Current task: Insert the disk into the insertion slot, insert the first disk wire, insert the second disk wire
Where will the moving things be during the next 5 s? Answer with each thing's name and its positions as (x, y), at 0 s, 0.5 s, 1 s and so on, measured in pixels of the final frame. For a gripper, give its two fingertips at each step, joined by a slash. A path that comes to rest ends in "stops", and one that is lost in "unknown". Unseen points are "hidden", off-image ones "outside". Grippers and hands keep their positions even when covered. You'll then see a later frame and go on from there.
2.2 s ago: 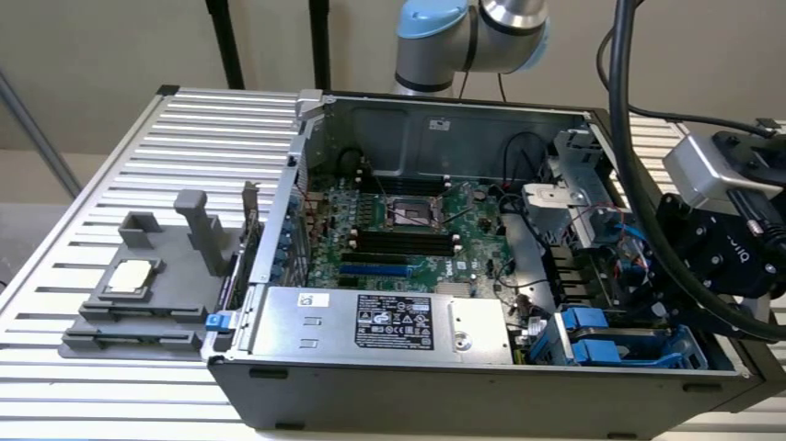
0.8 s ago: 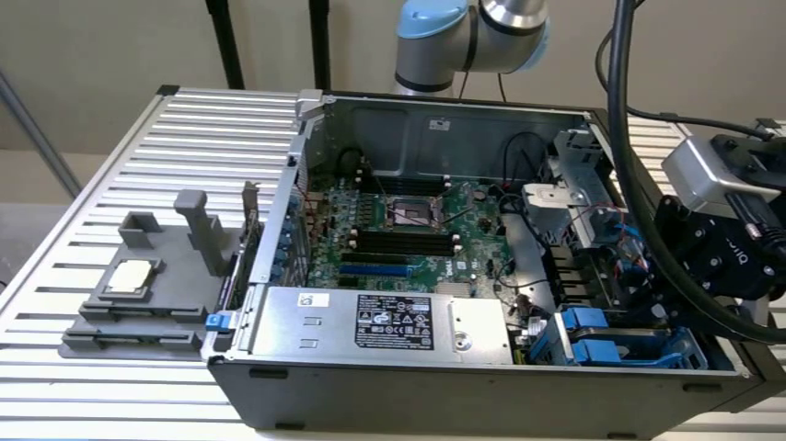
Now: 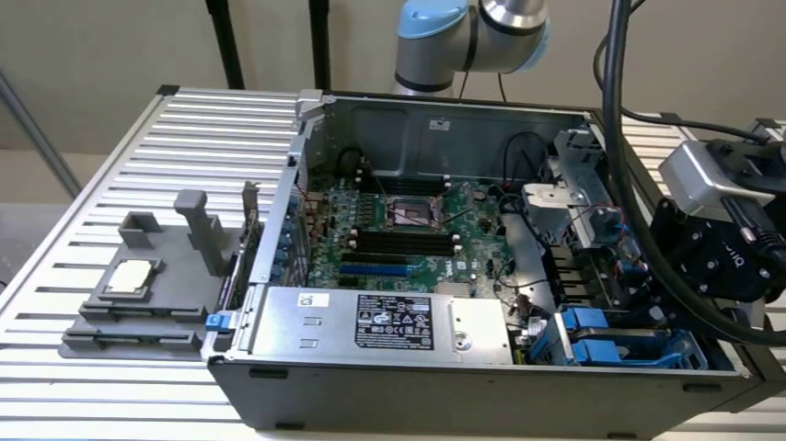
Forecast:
gripper: (633, 309)/(636, 316) (635, 310)/(638, 316) (634, 307)/(639, 319) (633, 302)/(639, 317) (625, 299)/(631, 314) (625, 299)/(631, 314) (625, 299)/(631, 314) (625, 298)/(631, 314) (635, 287)/(641, 303) (642, 270)/(648, 286) (637, 258)/(643, 272)

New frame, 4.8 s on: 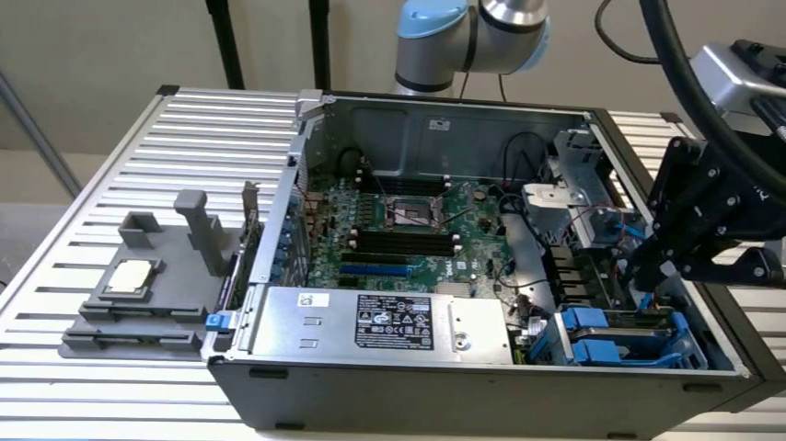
gripper: (639, 262)/(645, 277) (638, 259)/(644, 274) (638, 262)/(649, 285) (636, 267)/(647, 289) (635, 267)/(646, 289) (636, 273)/(644, 289) (639, 280)/(642, 286) (630, 280)/(634, 286) (627, 283)/(630, 289) (626, 290)/(629, 296) (625, 300)/(629, 306)

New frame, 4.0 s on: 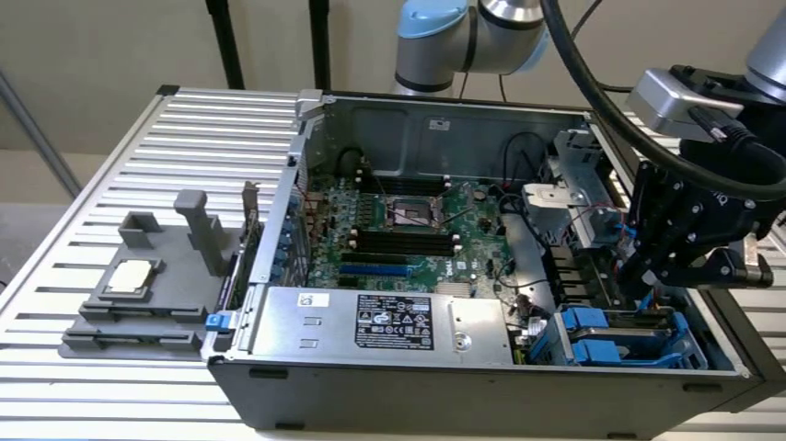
gripper: (627, 283)/(630, 289) (626, 290)/(629, 296) (625, 300)/(629, 306) (625, 302)/(628, 309) stops

